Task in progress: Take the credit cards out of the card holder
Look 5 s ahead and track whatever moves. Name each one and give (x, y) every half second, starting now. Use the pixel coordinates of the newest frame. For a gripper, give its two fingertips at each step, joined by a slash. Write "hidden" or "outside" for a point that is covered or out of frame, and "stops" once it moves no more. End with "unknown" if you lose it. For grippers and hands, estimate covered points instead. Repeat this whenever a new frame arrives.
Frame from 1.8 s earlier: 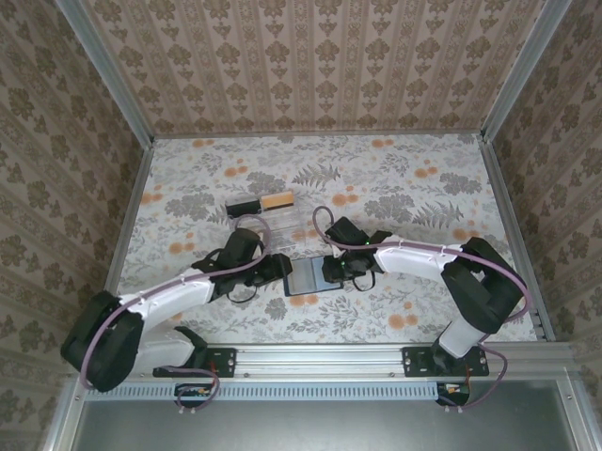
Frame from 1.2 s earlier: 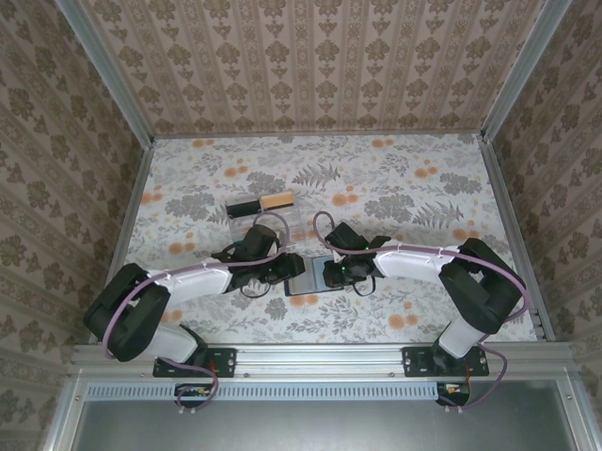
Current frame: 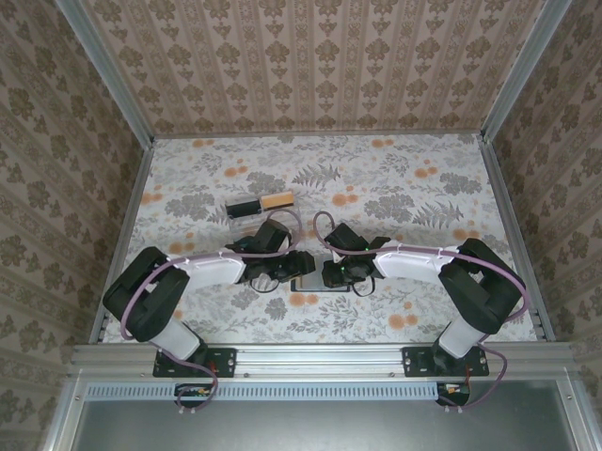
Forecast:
robot's left gripper: (301, 273)/(314, 269) (301, 273)/(313, 269) (302, 273)/(314, 269) (309, 272)/(321, 268) (297, 262)/(310, 258) (296, 272)/(309, 268) (300, 272)/(315, 268) (300, 270)/(325, 264) (304, 269)/(328, 264) (297, 261)/(307, 259) (301, 270)/(302, 270)
robot's right gripper: (327, 281)/(332, 280) (334, 267)/(345, 266) (340, 280)/(347, 280) (337, 279)/(344, 279) (337, 279)/(343, 279) (337, 279)/(343, 279) (337, 279)/(344, 279) (337, 279)/(344, 279) (339, 277)/(350, 277) (342, 258)/(350, 258) (327, 268)/(331, 269)

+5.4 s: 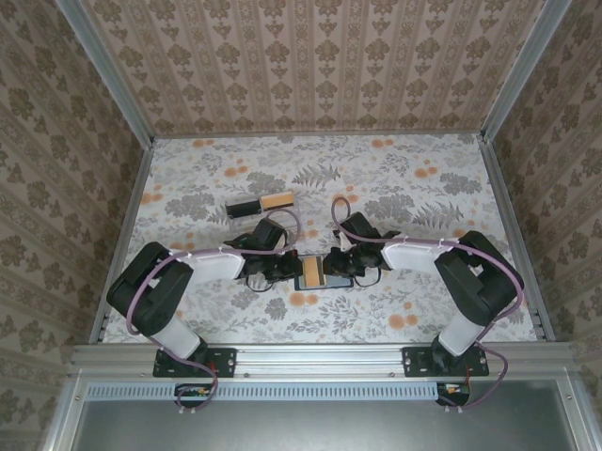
orange credit card: (313, 272) (315, 271) (318, 270) (316, 270) (316, 270) (320, 270) (323, 270) (325, 270) (340, 268) (340, 247) (327, 227)
robot's left gripper: (301, 273)/(301, 273) (302, 272)/(302, 272) (301, 272)/(301, 272) (301, 272)/(301, 272) (304, 264)/(304, 264) (306, 269)/(306, 269) (305, 270)/(305, 270) (305, 270)/(305, 270) (305, 270)/(305, 270) (302, 251)/(315, 245) (313, 231)/(320, 225)
robot's right gripper: (324, 271)/(328, 272) (325, 271)/(325, 271) (329, 269)/(331, 270) (326, 269)/(326, 269) (326, 269)/(326, 269) (327, 269)/(327, 270) (333, 269)/(337, 270) (332, 269)/(332, 270) (348, 268)/(349, 268) (350, 251)/(351, 251) (337, 228)/(338, 228)

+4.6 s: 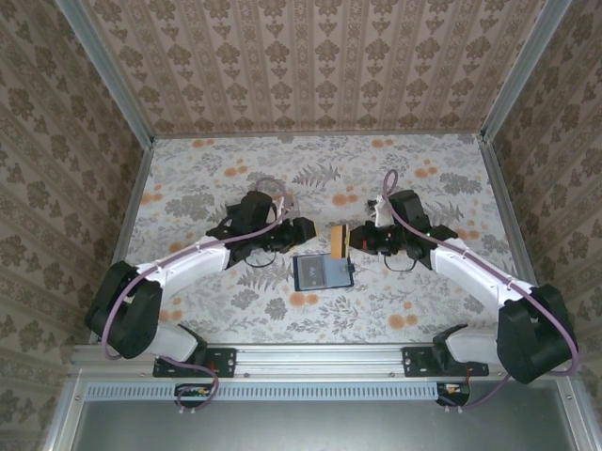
orange credit card: (340, 241) (327, 227) (325, 225) (311, 225) (280, 207) (280, 202) hidden hidden hidden hidden hidden
robot's left gripper: (305, 240)/(317, 233) (315, 230)/(320, 225) (318, 223)/(318, 223) (302, 221)/(302, 221) (273, 204)/(273, 204) (273, 204)/(273, 204) (278, 204)/(278, 204) (278, 203)/(278, 203) (279, 197)/(279, 198) (278, 198)/(279, 202) (274, 193)/(277, 201)
robot's right gripper: (347, 241)/(347, 241) (336, 225)/(336, 226) (336, 226)/(337, 227) (332, 227)/(350, 237) (338, 226)/(358, 234) stops

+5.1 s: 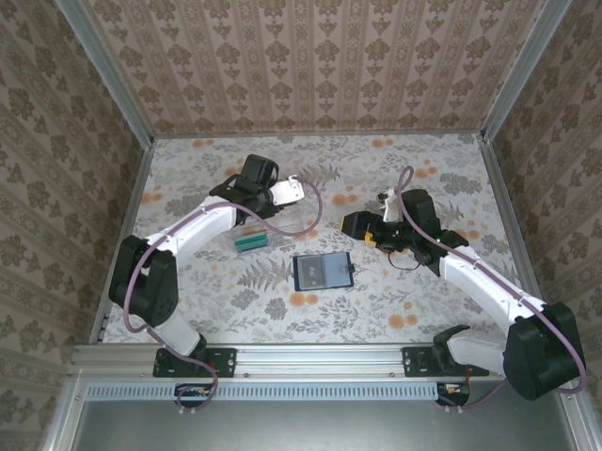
robot's left gripper: (274, 191)/(277, 201) (253, 162)/(280, 188) (230, 203)/(260, 206) (261, 249)/(279, 245) (287, 262)/(296, 258) (293, 271)/(301, 268) (293, 272)/(302, 269) (297, 272)/(308, 268) (303, 271)/(317, 265) (323, 262)/(334, 259) (319, 259)/(328, 257)
robot's right gripper: (341, 226)/(361, 236) (342, 241)/(361, 245) (342, 259)/(357, 259) (343, 275)/(353, 274) (337, 279)/(344, 278) (336, 279)/(344, 279) (337, 279)/(344, 279) (337, 279)/(344, 279) (336, 279)/(344, 279) (344, 278)/(353, 278) (346, 271)/(354, 272)

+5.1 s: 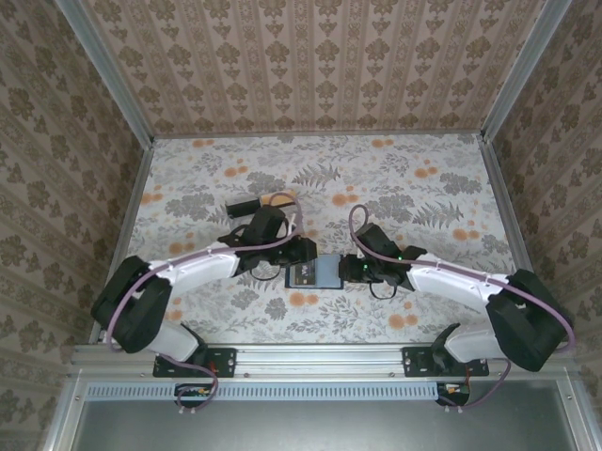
robot's left gripper: (311, 256)/(318, 254) (294, 268)/(294, 268) (292, 275)/(292, 275) (294, 275)/(294, 275) (292, 274)/(292, 274) (292, 274)/(292, 274) (296, 267)/(296, 267) stops
robot's right gripper: (341, 271)/(348, 272) (317, 271)/(321, 271) (314, 274)/(318, 275) (315, 274)/(315, 274) (320, 272)/(320, 272) (320, 271)/(321, 272) (318, 272)/(319, 272) (317, 272)/(320, 273) (320, 271)/(321, 271) stops

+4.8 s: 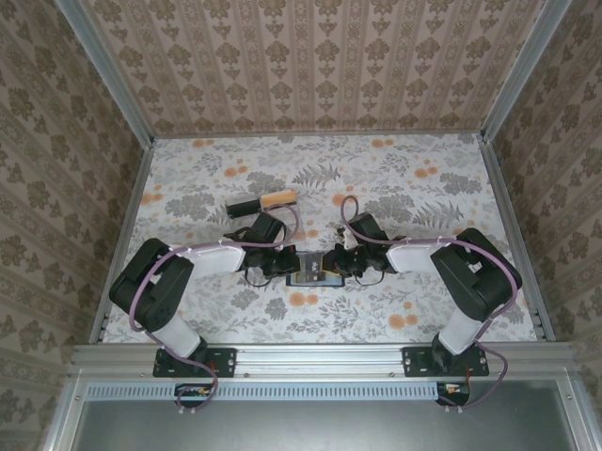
black VIP credit card: (314, 268) (318, 268) (334, 266) (339, 253) (327, 232) (326, 229) (310, 228) (272, 221) hidden hidden hidden
robot's left gripper: (298, 270)/(298, 269) (298, 270)/(298, 269) (297, 269)/(297, 269) (295, 249)/(305, 244) (312, 229)/(316, 226) (316, 224)/(316, 224) (304, 227)/(304, 226) (267, 218)/(267, 218) (248, 209)/(248, 209) stops
robot's right gripper: (321, 268)/(325, 269) (325, 269)/(326, 269) (342, 266)/(343, 267) (345, 250)/(346, 250) (335, 233)/(335, 233) (333, 230)/(334, 230) (329, 230)/(342, 240) (332, 231)/(351, 240) stops

